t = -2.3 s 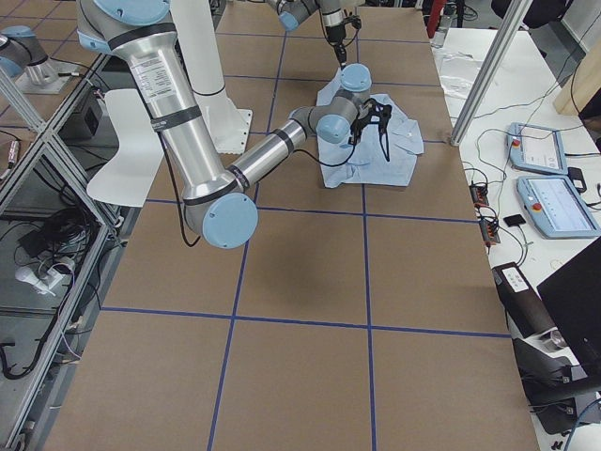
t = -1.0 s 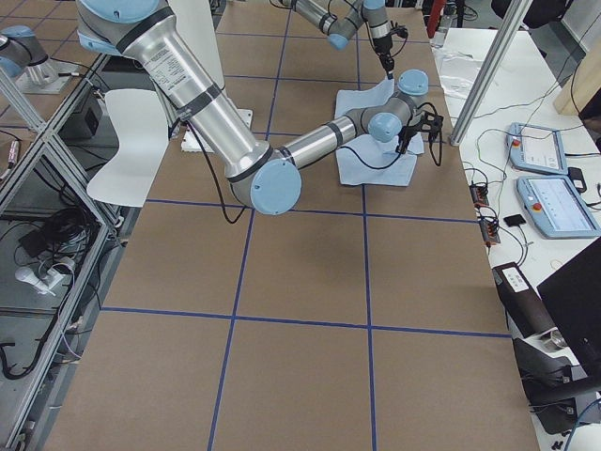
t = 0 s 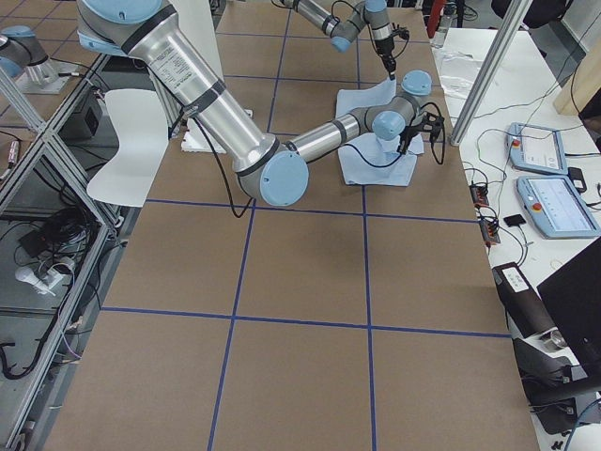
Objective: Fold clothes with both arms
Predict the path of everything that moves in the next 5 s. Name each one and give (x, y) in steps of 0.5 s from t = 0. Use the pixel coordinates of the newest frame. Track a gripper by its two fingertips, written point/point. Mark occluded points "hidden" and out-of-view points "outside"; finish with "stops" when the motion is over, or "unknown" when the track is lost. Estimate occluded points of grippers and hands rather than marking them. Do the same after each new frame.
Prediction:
light blue shirt: (378, 136) (378, 138) (377, 139) (377, 139) (377, 139) (377, 139) (377, 139) (372, 142) (364, 147) (338, 155) (308, 163)
robot's left gripper: (392, 81)/(392, 81) (390, 78)/(394, 81) (387, 73)/(393, 77) stops
robot's right gripper: (403, 153)/(403, 153) (405, 145)/(400, 157) (389, 147)/(383, 166) (360, 162)/(354, 180) (356, 171)/(351, 188) (356, 175)/(353, 186) (353, 179)/(352, 182) (347, 174)/(347, 174) (319, 181)/(319, 181) (282, 179)/(282, 179) (235, 168)/(235, 168)

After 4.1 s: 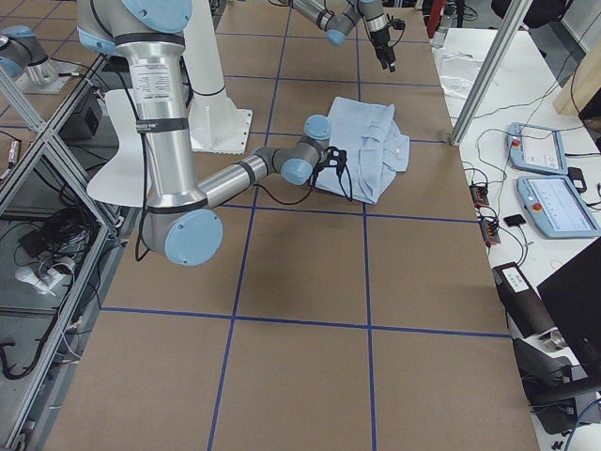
light blue shirt: (362, 148) (331, 157) (301, 165) (285, 170) (285, 170) (285, 170) (285, 170) (287, 169) (300, 163) (313, 156) (327, 151)
robot's left gripper: (385, 70)/(392, 73) (384, 70)/(391, 72) (383, 70)/(390, 73) (379, 70)/(386, 72) (351, 86)/(357, 88) (322, 107)/(329, 111) (316, 118)/(321, 122) (316, 123)/(319, 125) (322, 119)/(322, 119) (351, 110)/(351, 110) (383, 111)/(383, 111)
robot's right gripper: (312, 182)/(312, 182) (272, 177)/(272, 178) (227, 166)/(227, 166) (216, 154)/(216, 156) (253, 132)/(254, 152) (283, 124)/(284, 149) (288, 126)/(288, 150) (288, 127)/(289, 151) (289, 128)/(289, 152) (292, 129)/(292, 154) (297, 133)/(297, 157)

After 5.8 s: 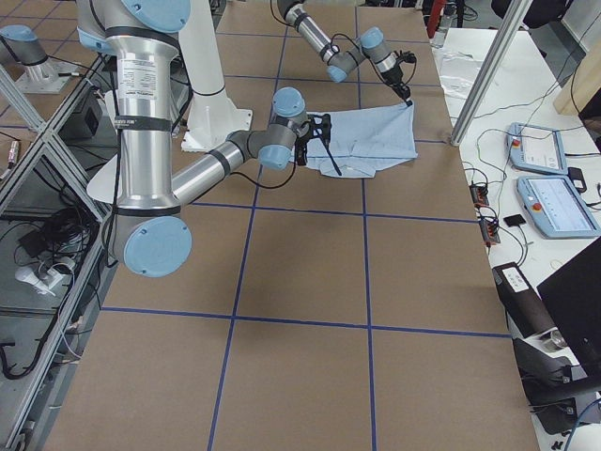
robot's left gripper: (409, 107)/(409, 107) (411, 106)/(411, 106) (408, 103)/(413, 106) (399, 98)/(407, 101) (384, 87)/(389, 90) (375, 81)/(379, 84) stops
robot's right gripper: (305, 137)/(305, 161) (307, 137)/(306, 161) (310, 138)/(310, 162) (308, 135)/(308, 158) (302, 126)/(304, 143) (300, 131)/(304, 144) (295, 138)/(301, 150) (293, 143)/(299, 154) (294, 145)/(300, 156) (298, 149)/(304, 160) (301, 156)/(308, 166)

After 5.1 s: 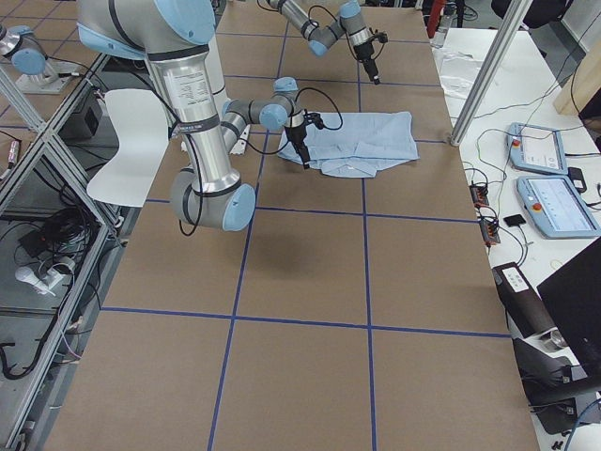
robot's left gripper: (373, 82)/(377, 86) (373, 83)/(377, 86) (373, 83)/(377, 87) (373, 84)/(377, 87) (373, 84)/(377, 88) (373, 85)/(377, 88) (373, 86)/(378, 89) (374, 86)/(378, 89) (374, 86)/(378, 89) (372, 86)/(376, 88) (342, 89)/(346, 90)
robot's right gripper: (300, 157)/(307, 168) (294, 165)/(301, 177) (300, 156)/(307, 167) (314, 150)/(321, 161) (321, 155)/(329, 165) (324, 160)/(332, 170) (335, 174)/(344, 185) (346, 158)/(356, 170) (358, 150)/(369, 162) (359, 146)/(370, 159) (349, 141)/(356, 157)

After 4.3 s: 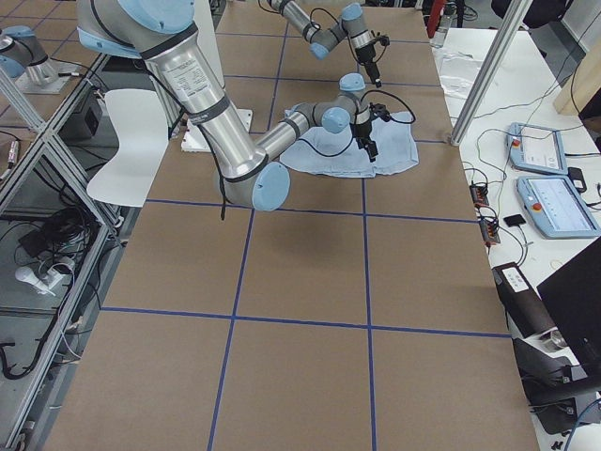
robot's left gripper: (375, 85)/(379, 89) (361, 87)/(365, 88) (321, 94)/(326, 95) (294, 109)/(302, 111) (286, 109)/(296, 112) (283, 111)/(292, 115) (282, 113)/(290, 116) stops
robot's right gripper: (361, 149)/(372, 161) (353, 143)/(362, 158) (344, 136)/(349, 154) (339, 134)/(343, 152) (337, 133)/(341, 151) (337, 133)/(340, 152) (337, 133)/(340, 152) (337, 134)/(340, 152) (337, 135)/(340, 153) (337, 135)/(340, 153) (332, 134)/(333, 153)

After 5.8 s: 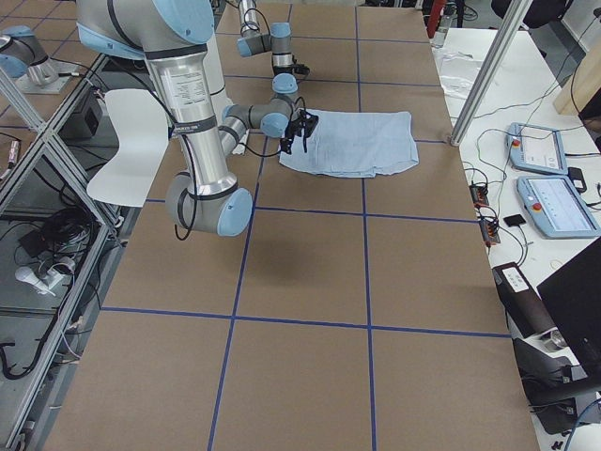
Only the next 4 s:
robot's right gripper: (300, 137)/(291, 153) (288, 143)/(276, 156) (286, 145)/(274, 158) stops

